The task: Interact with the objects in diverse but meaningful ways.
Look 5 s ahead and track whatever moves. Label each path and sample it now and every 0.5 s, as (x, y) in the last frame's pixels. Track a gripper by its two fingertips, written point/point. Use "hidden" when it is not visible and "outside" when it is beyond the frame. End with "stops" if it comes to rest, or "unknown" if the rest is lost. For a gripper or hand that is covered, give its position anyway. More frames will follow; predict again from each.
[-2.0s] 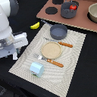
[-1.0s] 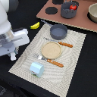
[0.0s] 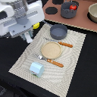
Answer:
white plastic piece: (28, 37) (32, 38) (35, 39) (38, 40) (37, 42) stops
gripper: (25, 36)/(29, 34) (33, 33)/(37, 31) (35, 37)/(39, 35) (36, 39)/(39, 37) (36, 41)/(39, 39) (32, 44)/(41, 39) (37, 40)/(47, 33) (41, 37)/(51, 30) (47, 31)/(58, 25) (49, 28)/(60, 23) (47, 29)/(59, 26)

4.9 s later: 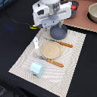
gray frying pan: (58, 31) (58, 31) (58, 31) (58, 31) (58, 31) (57, 31) (59, 29) (63, 27) (64, 23) (57, 17) (50, 10)
gripper: (47, 29)/(59, 26) (45, 30)/(57, 27) (44, 31)/(55, 28) (43, 33)/(54, 30) (43, 33)/(54, 31) (46, 33)/(51, 32) (48, 32)/(49, 32) (53, 30)/(53, 30) (57, 23)/(57, 23) (51, 16)/(52, 16) (41, 10)/(41, 10)

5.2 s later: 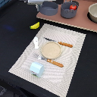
gray frying pan: (48, 8) (49, 5) (50, 2) (50, 1) (51, 1) (51, 3) (50, 5) (50, 7) stops
gripper: (40, 8)/(40, 8) (42, 4)/(42, 4) (43, 4)/(43, 4) (45, 3)/(45, 3) (46, 3)/(46, 3) (46, 6)/(46, 6) (46, 8)/(46, 8) (46, 10)/(47, 9) (46, 2)/outside outside (41, 4)/(51, 1)

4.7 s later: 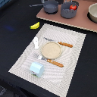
yellow toy banana: (35, 26) (35, 26) (35, 26) (35, 26) (35, 26) (35, 26) (35, 26) (33, 25) (37, 21) (42, 20) (44, 19)
gripper: (44, 0)/outside (39, 7)/(50, 3) (34, 11)/(46, 10) (32, 15)/(44, 18) (33, 19)/(42, 23) (31, 22)/(40, 25) (30, 23)/(39, 27) (33, 24)/(37, 26) (39, 18)/(41, 19) (43, 18)/(46, 18) (45, 18)/(48, 18)

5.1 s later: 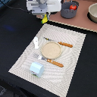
yellow toy banana: (45, 19) (49, 20) (53, 22) (58, 23) (60, 30) (60, 34) (60, 34) (60, 34) (60, 34) (60, 34) hidden
gripper: (45, 18)/(48, 17) (46, 18)/(48, 17) (51, 18)/(54, 17) (57, 22)/(60, 21) (59, 28)/(62, 28) (55, 32)/(63, 31) (54, 29)/(66, 27) (54, 23)/(66, 21) (52, 26)/(65, 24) (46, 34)/(60, 33) (40, 41)/(54, 42)

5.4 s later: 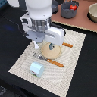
light blue milk carton: (37, 70) (37, 70) (37, 70) (37, 70) (37, 70) (37, 70) (37, 70) (38, 70) (38, 70) (40, 69) (43, 68)
gripper: (38, 42)/(51, 47) (37, 46)/(50, 51) (39, 50)/(51, 56) (36, 54)/(49, 61) (32, 58)/(44, 66) (32, 61)/(43, 69) (31, 63)/(42, 71) (32, 63)/(43, 72) (34, 65)/(41, 70) (36, 64)/(44, 69) (42, 56)/(52, 62)

